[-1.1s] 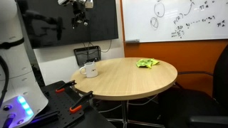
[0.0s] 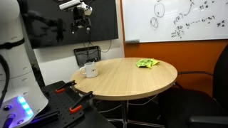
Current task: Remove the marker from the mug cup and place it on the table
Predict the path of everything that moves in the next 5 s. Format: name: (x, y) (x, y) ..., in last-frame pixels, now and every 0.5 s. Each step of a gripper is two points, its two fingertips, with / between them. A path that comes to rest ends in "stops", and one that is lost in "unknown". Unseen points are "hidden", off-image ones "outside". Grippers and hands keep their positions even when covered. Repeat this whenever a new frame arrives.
gripper: (88, 34)/(76, 36) (90, 44)/(79, 46) (94, 47)/(83, 49) (93, 47)/(85, 48) (91, 49)/(85, 49) (91, 53)/(86, 53) (89, 57)/(88, 57) (89, 60)/(88, 60) (90, 61)/(89, 62) (93, 64)/(92, 64) (92, 64)/(92, 65)

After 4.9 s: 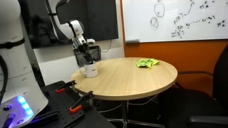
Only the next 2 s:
white marker with black cap: (92, 66) (90, 61) (91, 51) (94, 54) (97, 61)
gripper: (93, 64)/(92, 65) (91, 58)/(90, 58) (92, 47)/(91, 47) (96, 45)/(95, 46) (99, 61)/(98, 62)

